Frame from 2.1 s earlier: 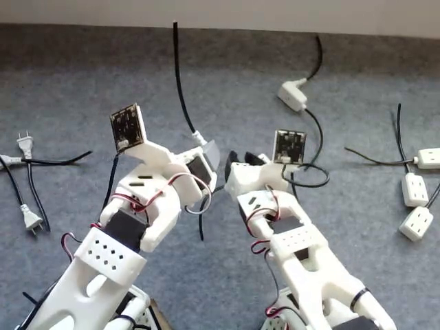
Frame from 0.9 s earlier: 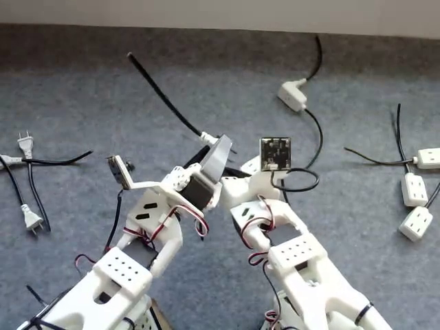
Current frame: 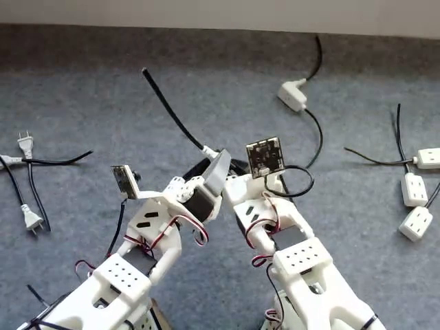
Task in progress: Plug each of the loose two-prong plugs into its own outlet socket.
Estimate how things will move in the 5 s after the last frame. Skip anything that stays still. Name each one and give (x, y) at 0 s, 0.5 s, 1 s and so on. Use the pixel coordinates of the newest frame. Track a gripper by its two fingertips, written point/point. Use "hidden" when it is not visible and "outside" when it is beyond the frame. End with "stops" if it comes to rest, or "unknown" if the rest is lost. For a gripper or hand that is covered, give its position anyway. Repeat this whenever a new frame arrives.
white two-prong plug: (215, 155) (217, 160) (221, 165) (225, 170) (227, 171) (230, 172) (238, 178) (229, 174) (226, 166) (238, 157) (250, 148)
left gripper: (226, 150)/(213, 156) (228, 149)/(219, 148) (230, 153)/(222, 152) (232, 157)/(225, 156) (234, 159)/(227, 157) (236, 160)/(230, 159) (244, 170)/(236, 169) (236, 165)/(228, 164) (234, 159)/(225, 158) (246, 156)/(235, 155) (257, 153)/(245, 152)
right gripper: (224, 162)/(230, 159) (232, 150)/(236, 148) (239, 149)/(243, 147) (246, 148)/(250, 146) (248, 148)/(252, 146) (253, 147)/(257, 146) (262, 143)/(266, 141) (296, 145)/(300, 143) (321, 154)/(325, 152) (322, 171)/(326, 169) (323, 188)/(328, 186)

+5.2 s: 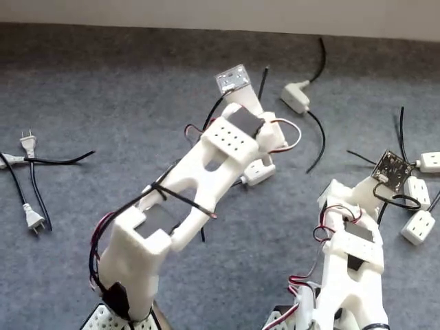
white two-prong plug: (254, 145) (257, 155) (256, 157) (257, 165) (267, 184) (271, 192) (271, 196) (264, 206) (263, 215) (263, 222) (262, 222)
left gripper: (261, 152)/(248, 151) (264, 158)/(250, 160) (263, 159)/(250, 161) (263, 160)/(250, 164) (259, 162)/(250, 166) (249, 148)/(240, 153) (243, 134)/(231, 139) (265, 162)/(246, 159) (268, 200)/(247, 185) (275, 234)/(256, 207) (272, 228)/(255, 208)

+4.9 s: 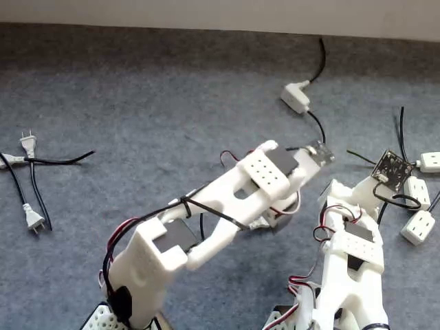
white two-prong plug: (263, 222) (261, 222) (262, 223) (242, 212) (217, 197) (192, 183) (162, 192) (135, 204) (130, 202) stops
left gripper: (274, 231)/(254, 208) (268, 226)/(257, 212) (267, 227)/(259, 215) (248, 217)/(239, 205) (225, 203)/(213, 192) (201, 190)/(188, 178) (181, 195)/(156, 183) (163, 203)/(127, 191) (153, 209)/(118, 194) (150, 214)/(120, 199) (140, 208)/(120, 197)

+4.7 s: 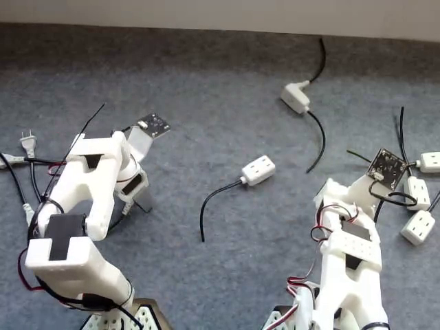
white two-prong plug: (129, 203) (126, 201) (124, 200) (122, 199) hidden hidden hidden (243, 186) (251, 189) (253, 188) (252, 184)
left gripper: (148, 212)/(120, 199) (135, 205)/(121, 196) (132, 204)/(118, 194) (133, 199)/(119, 189) (151, 178)/(138, 167) (180, 173)/(168, 162) (217, 179)/(206, 169) (254, 185)/(244, 175) (261, 189)/(251, 179) (264, 188)/(253, 179) (262, 185)/(252, 175)
right gripper: (319, 192)/(324, 190) (319, 192)/(324, 190) (319, 192)/(323, 189) (318, 191)/(323, 188) (318, 191)/(323, 188) (315, 189)/(320, 186) (309, 184)/(314, 182) (304, 180)/(308, 178) (279, 168)/(283, 167) (277, 165)/(281, 164) (274, 161)/(277, 161)

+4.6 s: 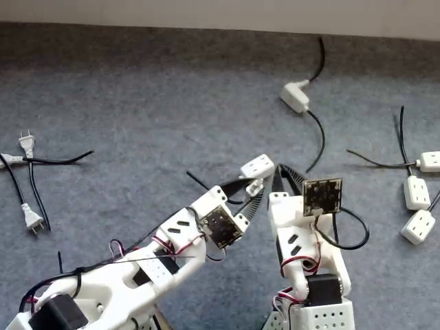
white two-prong plug: (254, 188) (251, 183) (249, 179) (245, 175) (246, 181) (244, 182) (236, 177) (230, 179) (231, 179) (237, 182) (249, 192)
left gripper: (264, 188)/(254, 179) (261, 184)/(252, 174) (259, 180)/(249, 170) (256, 177)/(245, 166) (254, 183)/(246, 172) (252, 184)/(241, 172) (245, 178)/(234, 166) (243, 173)/(231, 164) (244, 174)/(232, 165) (250, 179)/(239, 170) (261, 188)/(250, 178)
right gripper: (278, 164)/(282, 164) (272, 161)/(276, 160) (266, 157)/(270, 156) (265, 151)/(269, 151) (251, 157)/(254, 157) (239, 164)/(243, 163) (242, 156)/(246, 155) (272, 154)/(275, 154) (285, 152)/(288, 152) (282, 138)/(285, 137) (257, 138)/(261, 137)

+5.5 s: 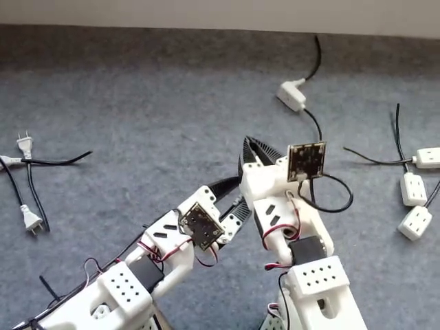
white two-prong plug: (245, 191) (239, 188) hidden hidden hidden hidden hidden (256, 155) (258, 159) stops
left gripper: (254, 188)/(243, 177) (249, 189)/(243, 178) (249, 183)/(241, 173) (250, 176)/(239, 168) (257, 171)/(245, 165) (265, 158)/(252, 155) (265, 157)/(251, 157) (264, 157)/(250, 159) (265, 159)/(251, 163) stops
right gripper: (245, 137)/(249, 136) (254, 134)/(258, 133) (285, 146)/(289, 145) (315, 158)/(320, 157) (315, 174)/(320, 172) (310, 184)/(315, 182) stops

